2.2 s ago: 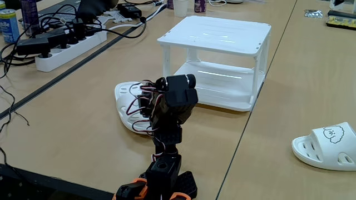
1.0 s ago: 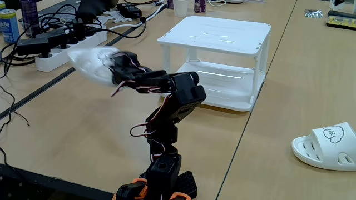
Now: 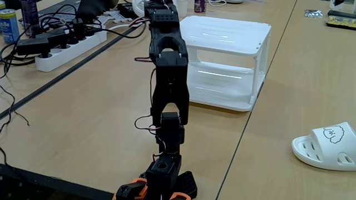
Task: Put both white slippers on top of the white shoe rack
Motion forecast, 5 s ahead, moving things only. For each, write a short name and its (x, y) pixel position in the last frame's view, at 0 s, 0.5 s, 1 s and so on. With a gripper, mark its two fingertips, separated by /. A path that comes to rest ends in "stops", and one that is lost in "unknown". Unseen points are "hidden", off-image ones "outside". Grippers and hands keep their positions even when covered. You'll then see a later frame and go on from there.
white slipper with dog drawing: (152, 2) (186, 3) (204, 11) (194, 11) (191, 17) (187, 23) stops
gripper: outside outside/(185, 0) (204, 8)/(204, 9) (196, 7)/(196, 9) (196, 7)/(195, 10) (183, 7)/(180, 19) (183, 16)/(180, 28) (182, 17)/(179, 29) (182, 15)/(179, 27) (273, 12)/(268, 24) (318, 86)/(311, 97)

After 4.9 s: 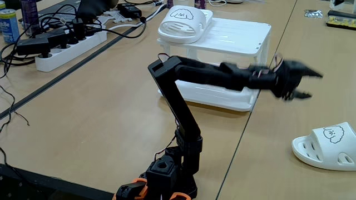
white slipper with dog drawing: (333, 148) (333, 148) (333, 148) (333, 148) (335, 147) (338, 146) (340, 146) (348, 127) (342, 62) (297, 31) (258, 16)
gripper: (323, 76)/(316, 88) (307, 103)/(300, 114) (306, 123)/(299, 133) (318, 125)/(310, 135) (333, 132)/(325, 142) (337, 130)/(330, 140) (338, 129)/(337, 130) (346, 109)/(345, 110) (339, 47)/(339, 48) (287, 9)/(287, 10) (237, 1)/(237, 2)

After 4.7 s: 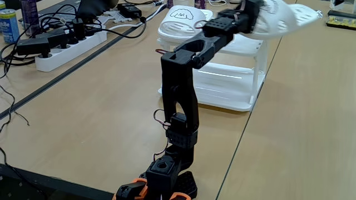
white slipper with dog drawing: (279, 18) (244, 14) (234, 13) (231, 15) (230, 22) (229, 28) stops
gripper: (263, 4)/(262, 6) (232, 1)/(231, 2) (223, 1)/(223, 2) (221, 2)/(221, 3) (221, 1)/(218, 12) (224, 20)/(220, 31) (224, 14)/(221, 25) (219, 20)/(216, 31) (215, 35)/(214, 36) (214, 44)/(214, 45) (216, 47)/(216, 48)

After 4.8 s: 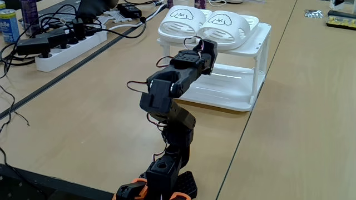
gripper: (215, 50)/(215, 50) (215, 43)/(215, 44) (216, 43)/(215, 44) (216, 43)/(215, 44) (216, 43)/(216, 43) (213, 45)/(213, 46) (208, 42)/(208, 43) (195, 5)/(195, 5) (166, 27)/(166, 27) (162, 35)/(162, 34) (162, 35)/(162, 34)

